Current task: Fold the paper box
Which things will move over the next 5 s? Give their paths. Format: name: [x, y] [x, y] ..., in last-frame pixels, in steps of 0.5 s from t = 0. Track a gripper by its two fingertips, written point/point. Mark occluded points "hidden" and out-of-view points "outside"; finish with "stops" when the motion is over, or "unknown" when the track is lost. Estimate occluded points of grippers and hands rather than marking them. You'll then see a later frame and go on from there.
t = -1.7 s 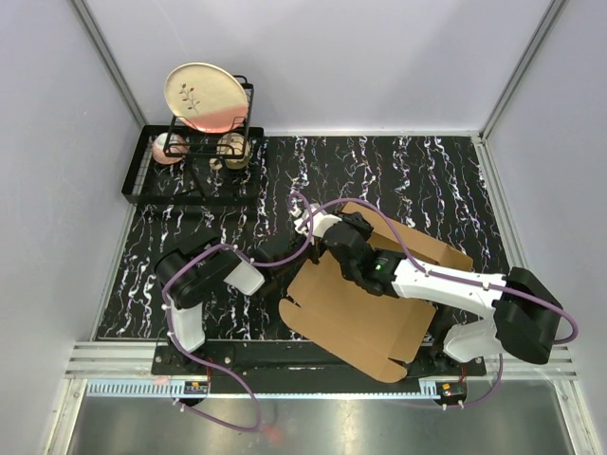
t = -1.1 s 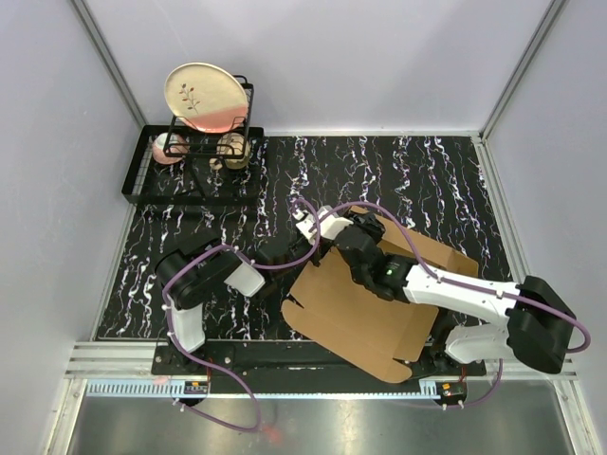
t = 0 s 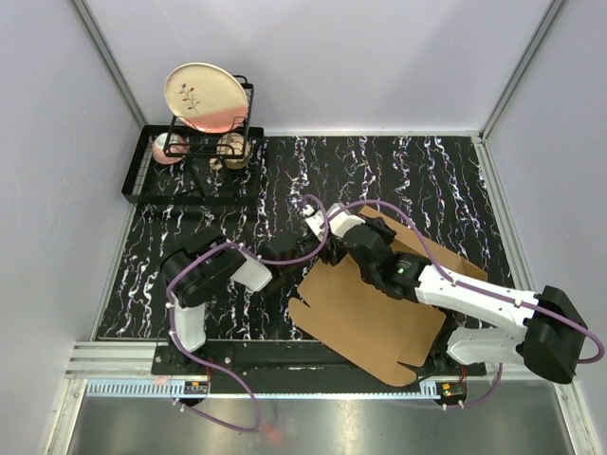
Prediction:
robot's left gripper: [344, 228]/[355, 242] [344, 229]/[357, 245] [358, 227]/[370, 245] [364, 228]/[374, 243] [365, 227]/[373, 241] [364, 225]/[375, 241] [373, 222]/[384, 239] [368, 221]/[381, 244] [385, 223]/[396, 243] [393, 226]/[394, 227] [391, 225]/[391, 225]
robot's right gripper: [377, 219]/[378, 218] [379, 221]/[380, 220] [381, 222]/[382, 221] [381, 225]/[386, 221] [383, 229]/[390, 224] [392, 225]/[392, 225] [397, 227]/[397, 227] [396, 227]/[396, 227] [397, 228]/[397, 228] [400, 229]/[400, 229] [390, 235]/[401, 227]

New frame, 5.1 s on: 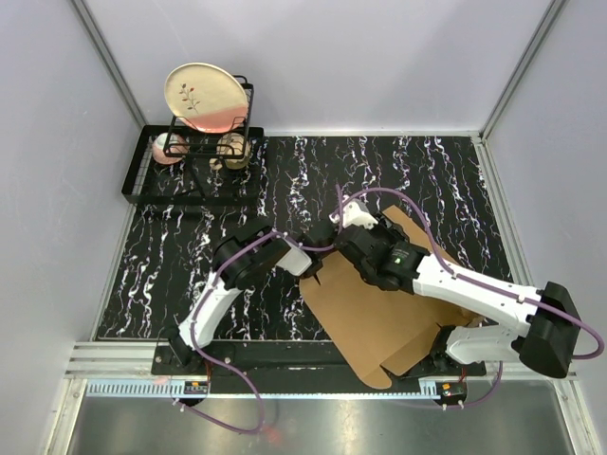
brown cardboard box: [387, 296] [377, 304] [368, 308] [363, 308] [361, 308] [359, 308] [359, 307] [359, 306] [357, 305] [350, 303] [342, 282]
robot's left gripper: [388, 225]/[389, 226] [371, 231]/[372, 231] [357, 233]/[357, 234] [350, 232]/[353, 235] [347, 234]/[353, 240] [348, 235]/[348, 235] [341, 231]/[349, 238] [344, 229]/[344, 229] [340, 217]/[355, 229] [352, 217]/[352, 217] [319, 197]/[319, 197]
robot's right gripper: [388, 233]/[399, 225] [385, 221]/[402, 213] [372, 227]/[386, 221] [365, 219]/[377, 215] [363, 220]/[371, 217] [364, 220]/[378, 216] [361, 216]/[373, 213] [362, 216]/[373, 213] [361, 216]/[372, 213] [362, 216]/[374, 213] [370, 187]/[392, 185]

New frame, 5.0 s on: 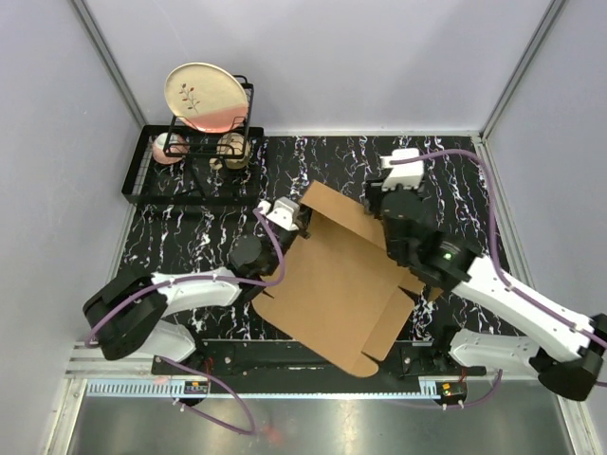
brown cardboard box: [341, 279] [334, 278] [328, 278] [330, 278] [330, 275] [332, 263] [333, 269] [333, 270] [328, 271] stops
robot's left gripper: [315, 192]/[315, 192] [291, 202]/[291, 202] [288, 205]/[288, 205] [289, 205]/[289, 205] [287, 205]/[287, 205] [280, 195]/[280, 195] [286, 198]/[286, 198] [287, 199]/[287, 199] [285, 202]/[285, 202] [284, 204]/[284, 204] [285, 207]/[285, 207]
robot's right gripper: [374, 183]/[400, 181] [409, 195]/[442, 197] [393, 231]/[415, 231] [384, 227]/[399, 227] [378, 226]/[399, 229] [412, 229]/[436, 238] [419, 225]/[435, 232] [416, 230]/[416, 230] [402, 243]/[402, 243] [381, 246]/[381, 246] [365, 245]/[377, 245]

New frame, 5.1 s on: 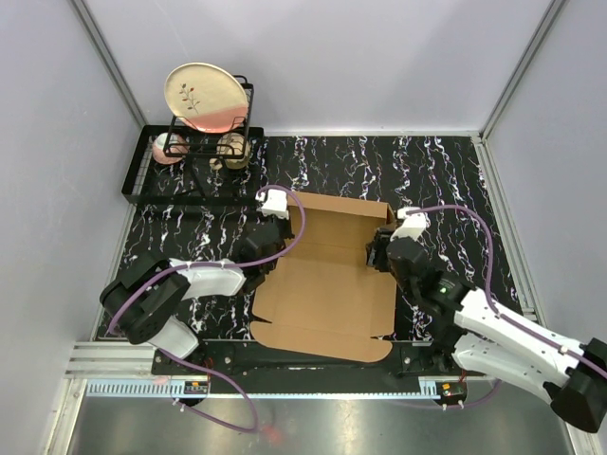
brown cardboard box: [326, 276] [326, 275] [326, 276] [331, 272] [335, 270] [331, 275] [332, 273] [337, 255] [333, 293] [346, 301] [352, 272]
robot's left gripper: [286, 206]/[286, 206] [286, 206]/[286, 206] [287, 206]/[287, 206] [287, 207]/[287, 207] [287, 208]/[287, 208] [287, 211]/[287, 211] [289, 209]/[289, 209] [294, 177]/[294, 177] [299, 222]/[299, 222] [304, 241]/[319, 246] [306, 232]/[322, 238]
robot's right gripper: [368, 244]/[384, 245] [402, 230]/[422, 232] [391, 249]/[411, 252] [378, 235]/[398, 238] [367, 228]/[387, 230] [381, 225]/[381, 225] [384, 225]/[384, 225] [399, 199]/[399, 199] [393, 249]/[398, 248] [379, 235]/[408, 231] [384, 239]/[413, 233]

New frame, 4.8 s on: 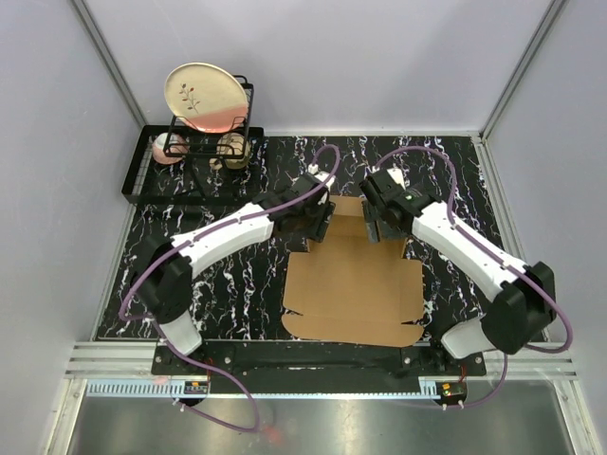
brown cardboard box: [353, 273] [351, 269] [351, 268] [351, 268] [343, 252] [329, 222] [318, 198] [322, 205] [326, 211] [327, 213] [333, 206]
robot's left gripper: [306, 228]/[322, 235] [305, 226]/[323, 233] [293, 202]/[316, 210] [248, 220]/[274, 222] [242, 224]/[267, 224] [239, 223]/[265, 224] [232, 183]/[260, 182] [230, 165]/[255, 166] [252, 201]/[276, 203] [263, 254]/[288, 255] [260, 262]/[284, 261]
robot's right gripper: [382, 237]/[412, 231] [384, 223]/[415, 218] [372, 202]/[408, 193] [343, 225]/[362, 199] [349, 213]/[355, 198] [358, 187]/[358, 187] [413, 193]/[413, 193] [382, 247]/[393, 257] [397, 215]/[418, 223] [386, 215]/[406, 217] [386, 232]/[391, 233]

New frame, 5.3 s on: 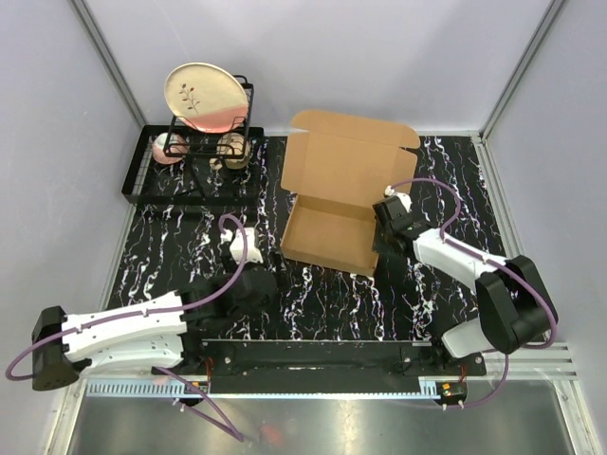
robot's left gripper: [255, 267]/[287, 265] [259, 220]/[290, 217] [273, 237]/[290, 237] [289, 239]/[289, 239] [292, 240]/[292, 240] [276, 242]/[297, 241] [256, 202]/[281, 198] [250, 172]/[273, 168] [257, 177]/[279, 175] [259, 179]/[281, 177] [250, 180]/[273, 177]
robot's right gripper: [378, 246]/[381, 246] [383, 250]/[383, 250] [383, 251]/[383, 251] [381, 251]/[381, 251] [383, 257]/[385, 258] [377, 248]/[397, 251] [397, 200]/[422, 207] [423, 166]/[443, 174] [404, 169]/[417, 174] [401, 159]/[408, 161] [401, 164]/[401, 164]

